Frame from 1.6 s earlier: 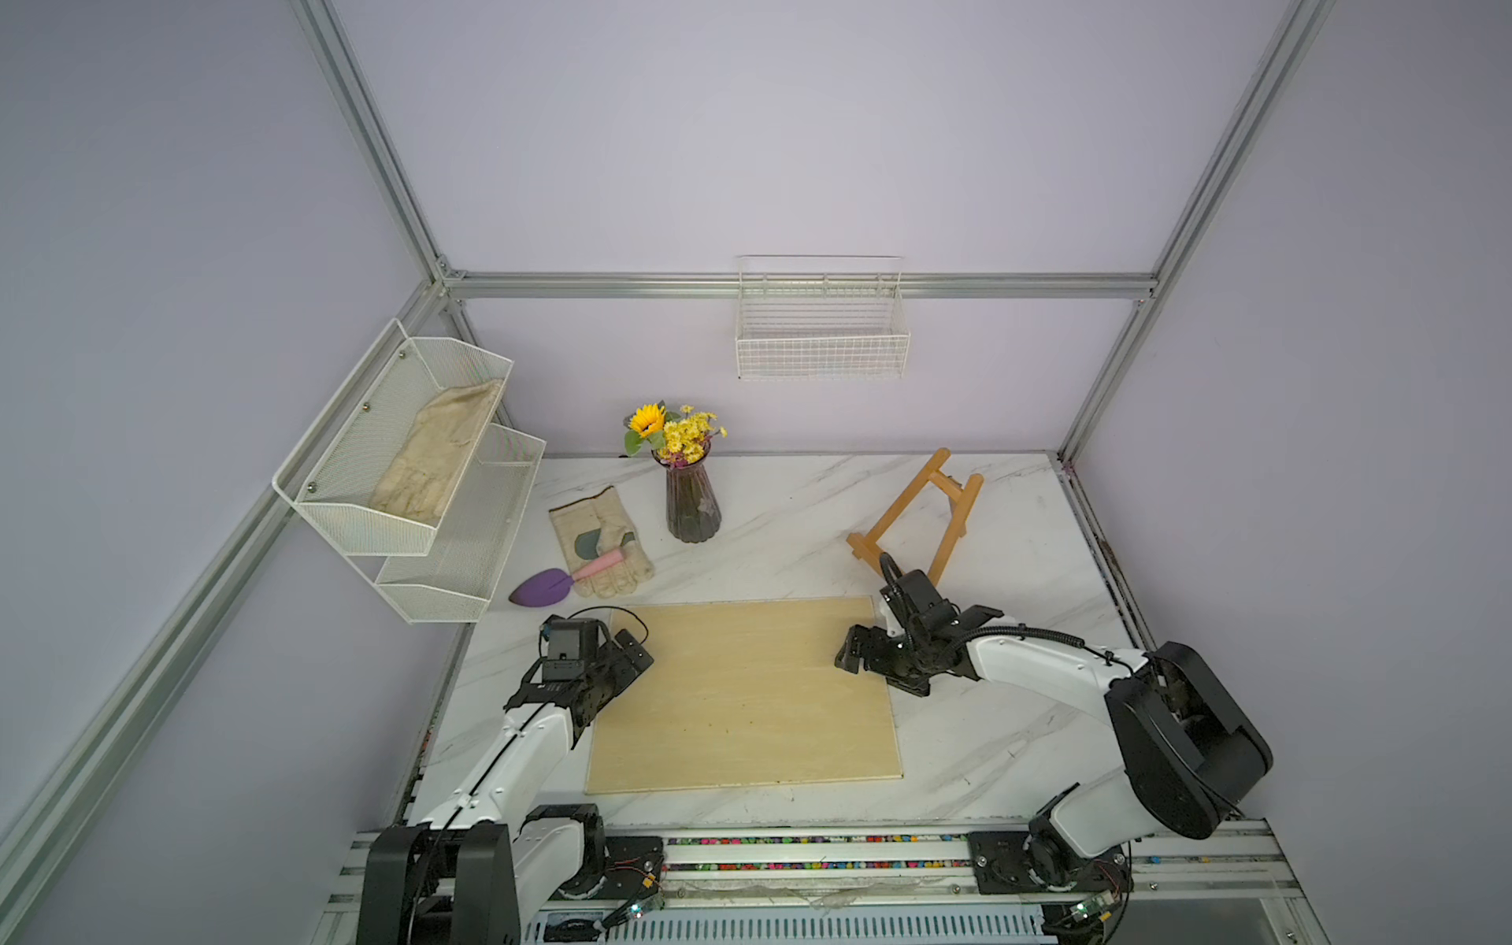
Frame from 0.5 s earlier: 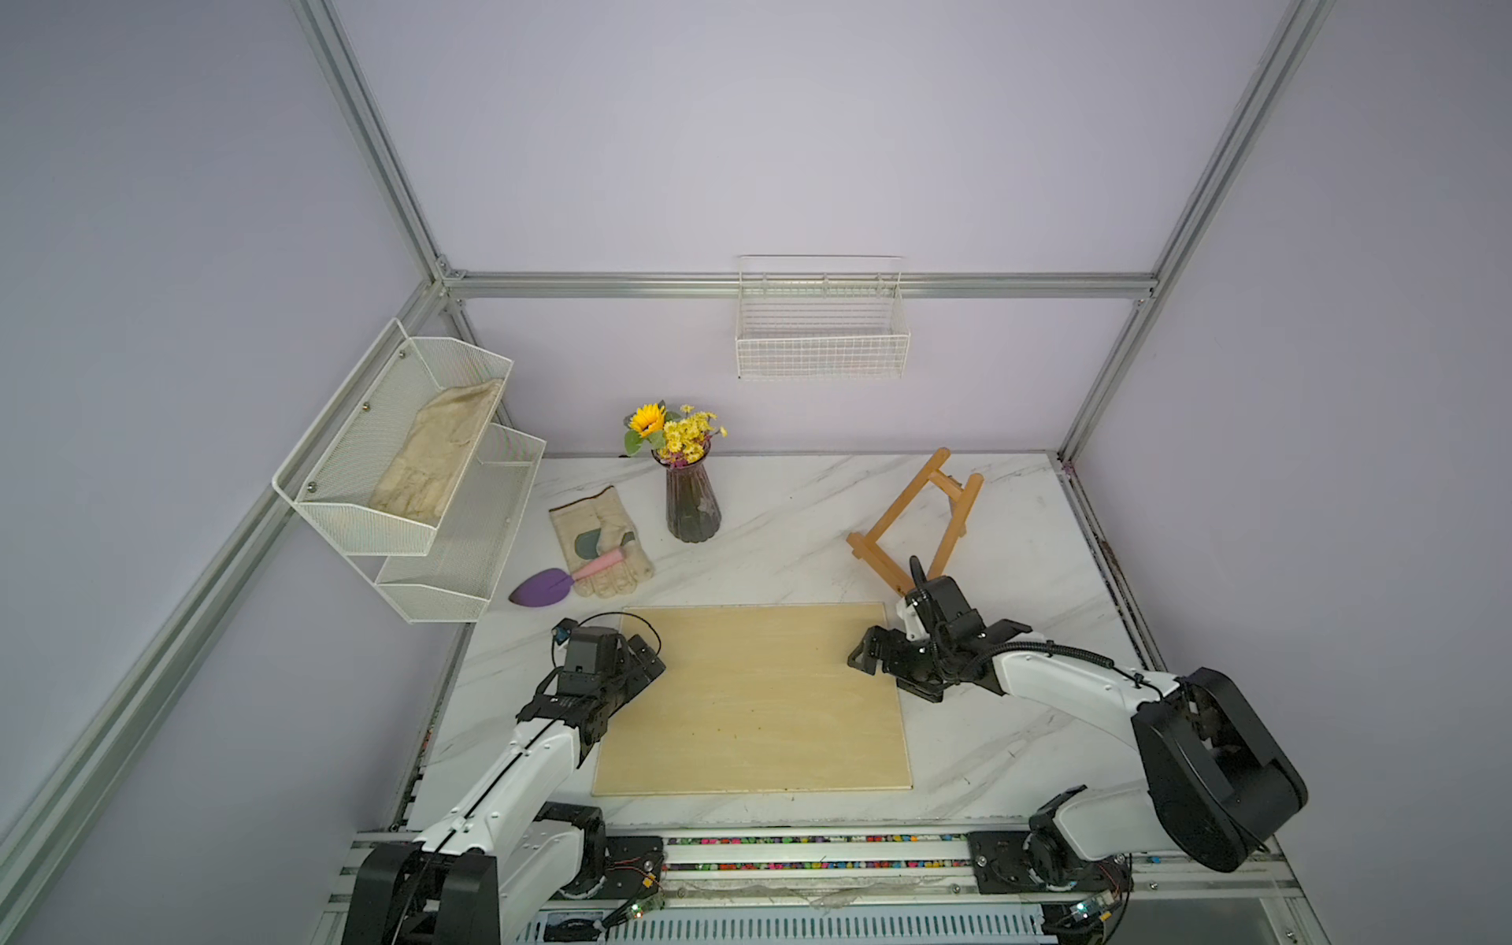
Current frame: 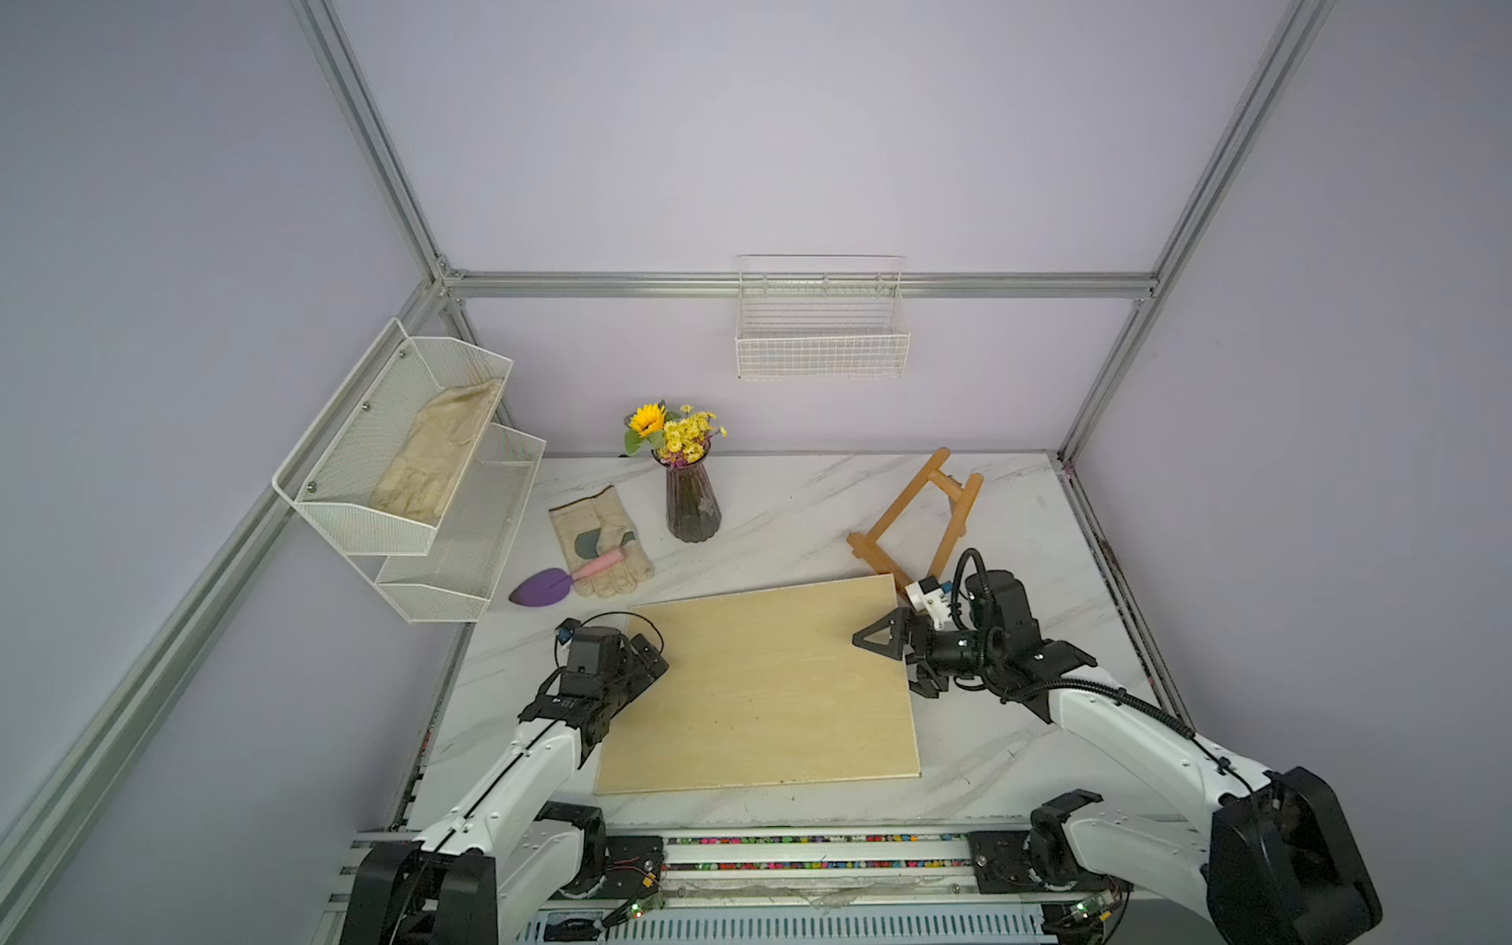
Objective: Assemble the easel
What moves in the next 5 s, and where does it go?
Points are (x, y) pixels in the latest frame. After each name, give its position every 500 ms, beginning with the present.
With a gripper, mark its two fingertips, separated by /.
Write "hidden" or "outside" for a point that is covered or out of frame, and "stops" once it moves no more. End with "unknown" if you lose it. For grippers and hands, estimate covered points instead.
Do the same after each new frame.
light wooden board: (761, 683) (778, 675) (794, 668) (796, 660) (794, 651) (786, 608) (773, 579) (759, 580) (749, 584) stops
robot's left gripper: (616, 697)/(660, 657) (637, 701)/(677, 661) (641, 698)/(682, 658) (642, 700)/(683, 659) (614, 692)/(663, 651) (615, 639)/(670, 610) (633, 534)/(696, 546) (694, 473)/(732, 535) (737, 471)/(757, 538) (778, 486)/(789, 549) (783, 500)/(789, 552)
robot's right gripper: (855, 640)/(878, 671) (865, 623)/(884, 650) (876, 622)/(886, 631) (879, 616)/(882, 619) (878, 606)/(882, 608) (876, 578)/(879, 578) (867, 574)/(870, 570) (860, 588)/(861, 583) stops

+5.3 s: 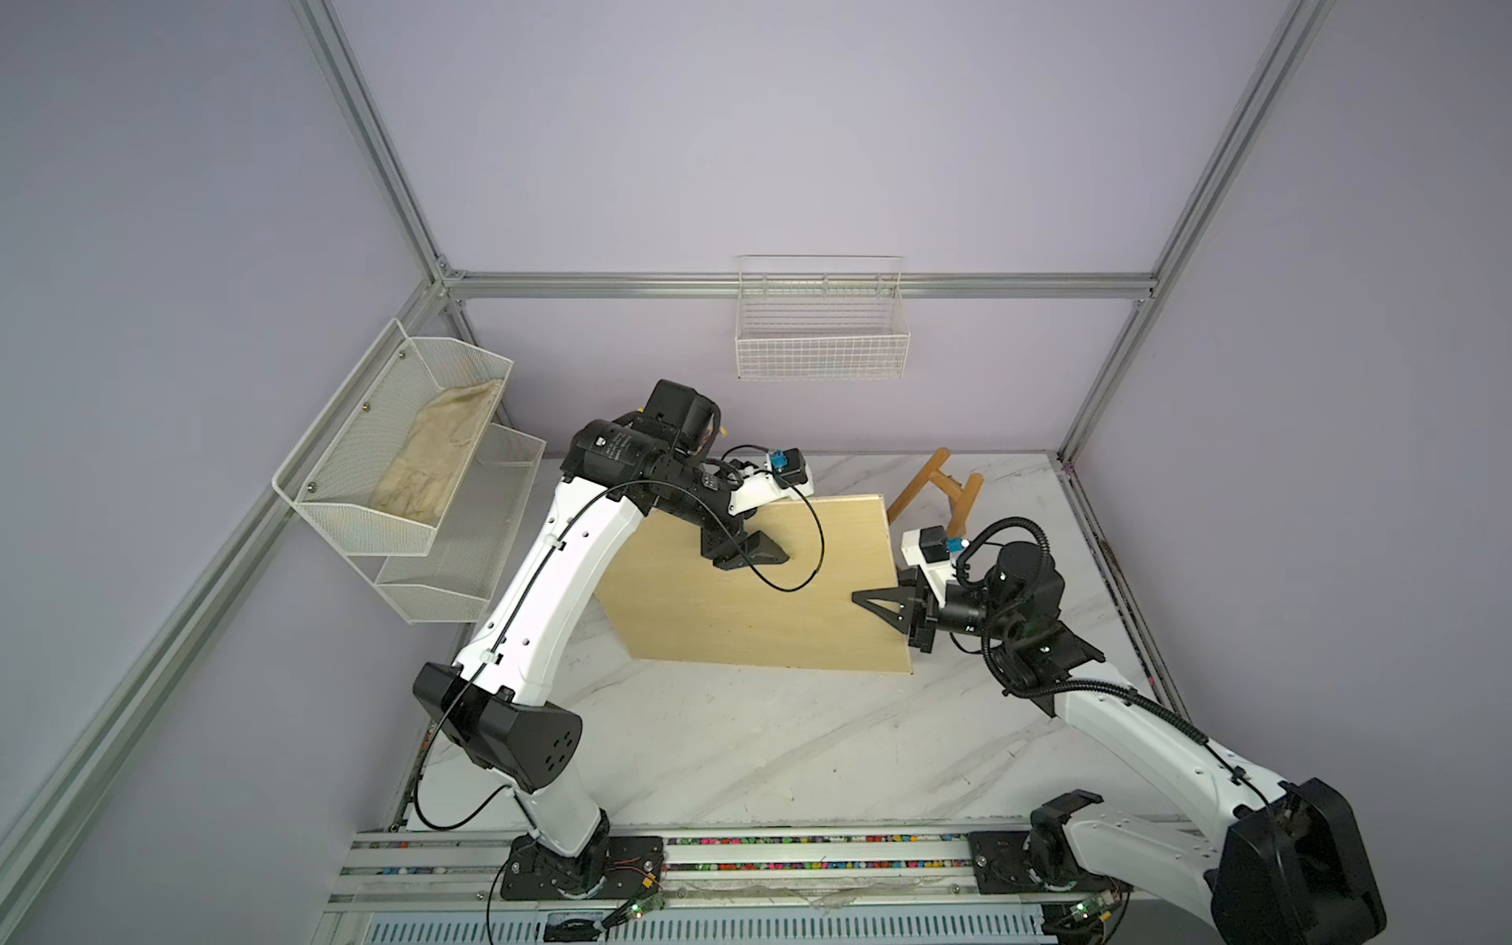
light wooden board: (747, 584) (744, 584) (744, 585) (746, 588) (748, 593) (746, 598) (743, 601) (740, 606) (744, 618) (742, 626) (733, 631)
robot's left gripper: (782, 511)/(787, 558) (786, 518)/(788, 556) (787, 523)/(788, 561) (788, 521)/(789, 560) (796, 530)/(797, 568) (792, 522)/(797, 567) (790, 533)/(794, 561) (793, 555)/(793, 569) (801, 578)/(801, 583) (810, 593)/(810, 598) (803, 602)/(803, 607)

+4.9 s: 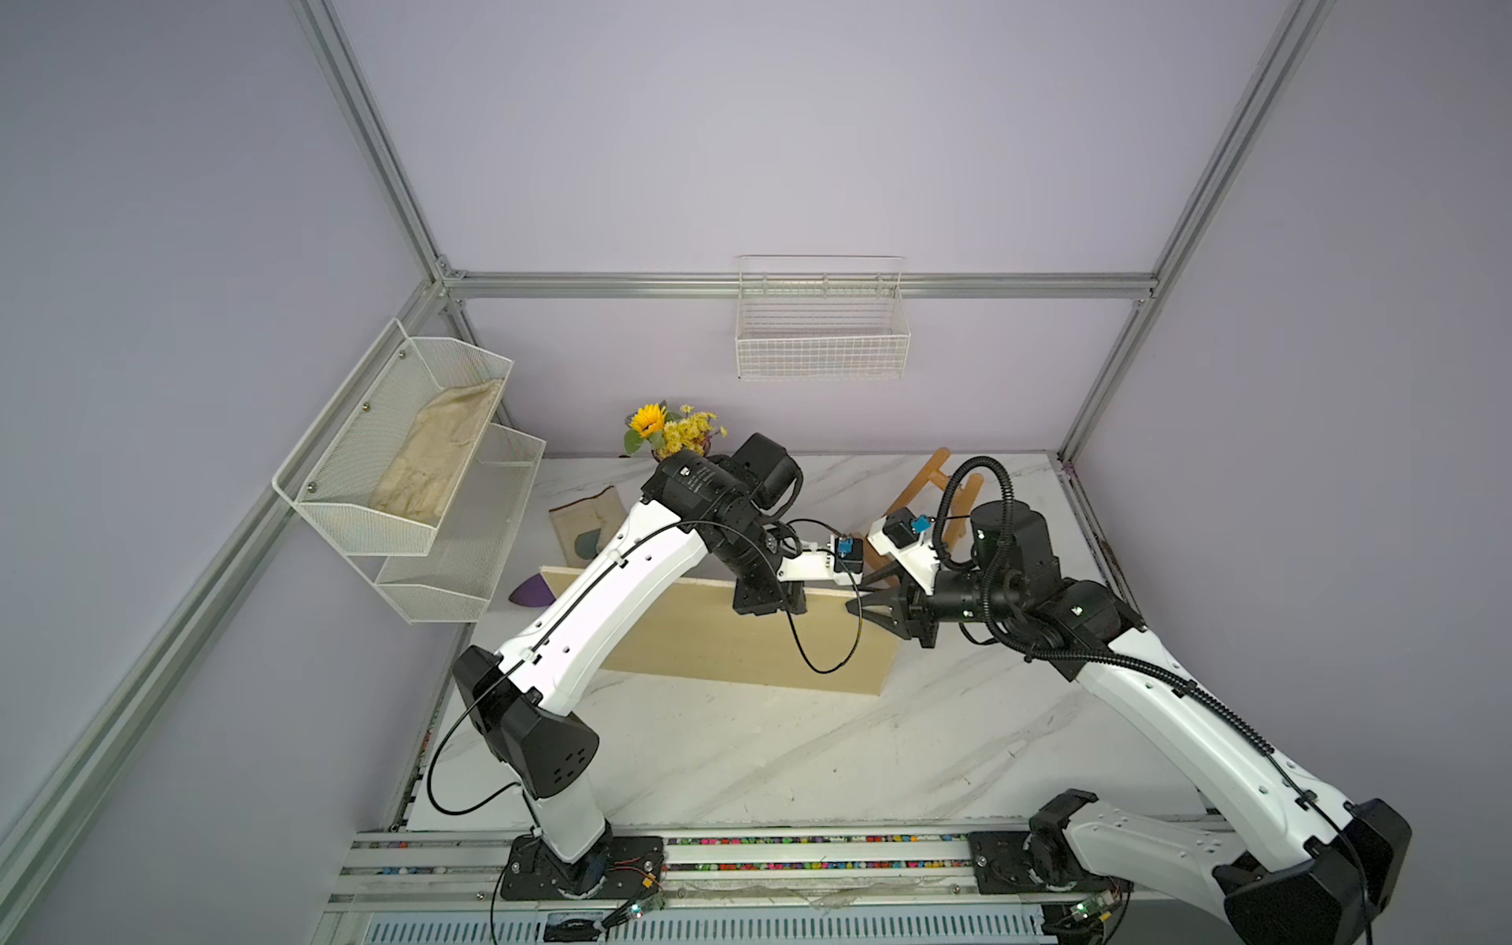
robot's left gripper: (803, 601)/(802, 607) (802, 608)/(802, 614) (809, 566)/(814, 603) (720, 493)/(765, 550) (546, 483)/(621, 478) (547, 522)/(610, 503) (571, 526)/(626, 511) (568, 527)/(620, 511) (556, 528)/(609, 511) (552, 533)/(606, 516) (571, 537)/(623, 523)
robot's right gripper: (847, 609)/(854, 591) (849, 619)/(852, 608) (853, 621)/(854, 616) (852, 623)/(854, 617) (850, 624)/(851, 618) (847, 628)/(848, 622) (844, 629)/(845, 622) (835, 632)/(838, 617) (827, 631)/(833, 612) (829, 638)/(836, 616) (810, 633)/(817, 610)

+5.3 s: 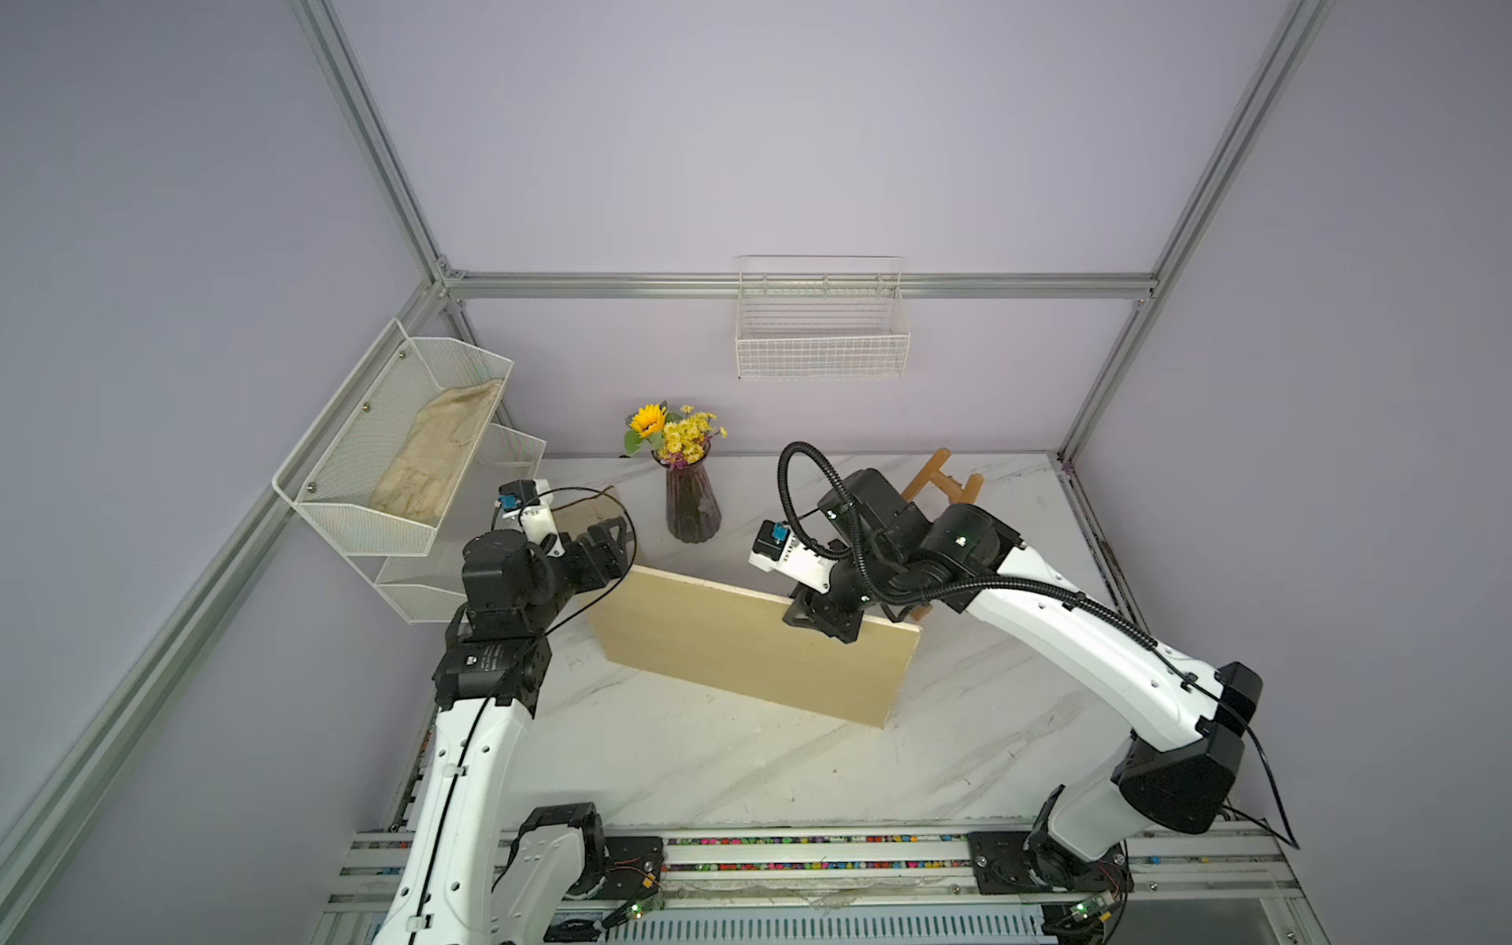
light wooden board: (751, 643) (751, 643) (761, 646) (779, 633) (806, 591) (868, 551) (928, 547) (951, 542) (939, 540) (931, 531) (913, 540)
robot's left gripper: (572, 536)/(624, 523) (573, 537)/(625, 523) (577, 538)/(630, 524) (579, 544)/(637, 528) (589, 562)/(647, 547) (655, 567)/(714, 562) (695, 574)/(753, 575) (721, 575)/(778, 578) (727, 574)/(784, 576) stops
robot's right gripper: (786, 623)/(792, 604) (750, 611)/(757, 597) (750, 616)/(754, 609) (761, 611)/(764, 605) (801, 564)/(806, 559) (869, 519)/(875, 515) (931, 512)/(938, 509) (946, 505)/(953, 501) (936, 500)/(942, 496) (924, 500)/(930, 496) (909, 504)/(915, 501)

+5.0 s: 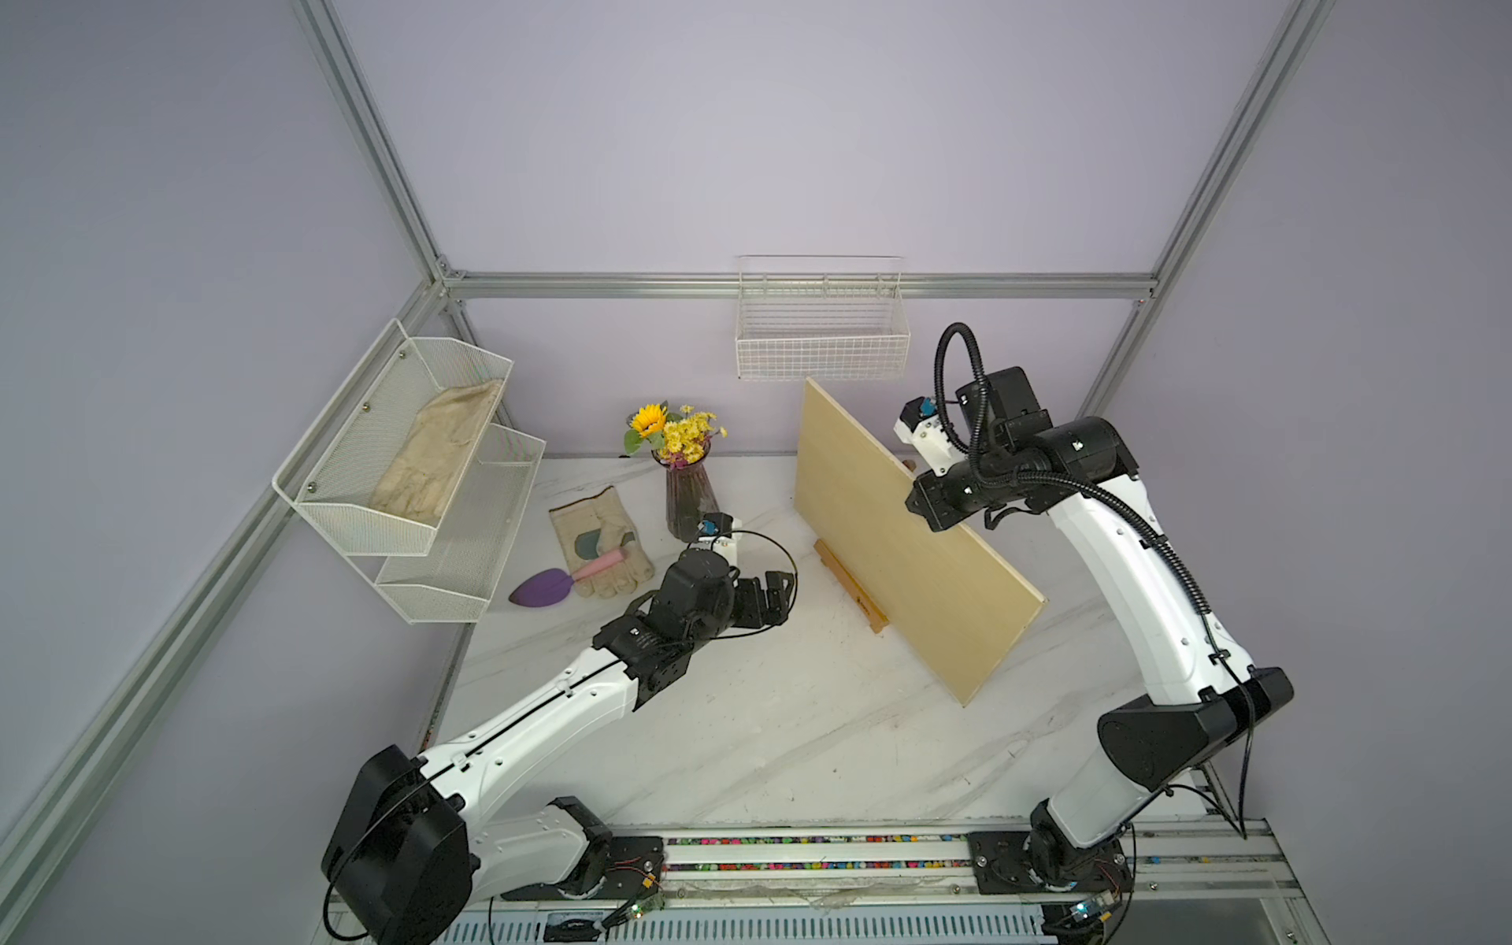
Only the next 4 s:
light wooden board: (912, 541) (885, 562) (872, 555) stops
small wooden easel: (891, 536) (860, 556) (853, 558) stops
robot's left gripper: (735, 576)/(792, 578) (726, 582)/(784, 582) (722, 579)/(780, 578) (720, 579)/(778, 577) (719, 579)/(777, 576) (652, 576)/(715, 563) (545, 607)/(607, 588) (557, 592)/(619, 587) (562, 575)/(624, 570)
robot's right gripper: (907, 506)/(913, 503) (891, 515)/(897, 513) (880, 504)/(886, 503) (881, 503)/(887, 503) (887, 489)/(902, 491) (975, 457)/(1037, 469) (1001, 581)/(1060, 603) (968, 580)/(1020, 590) (959, 563)/(1012, 570)

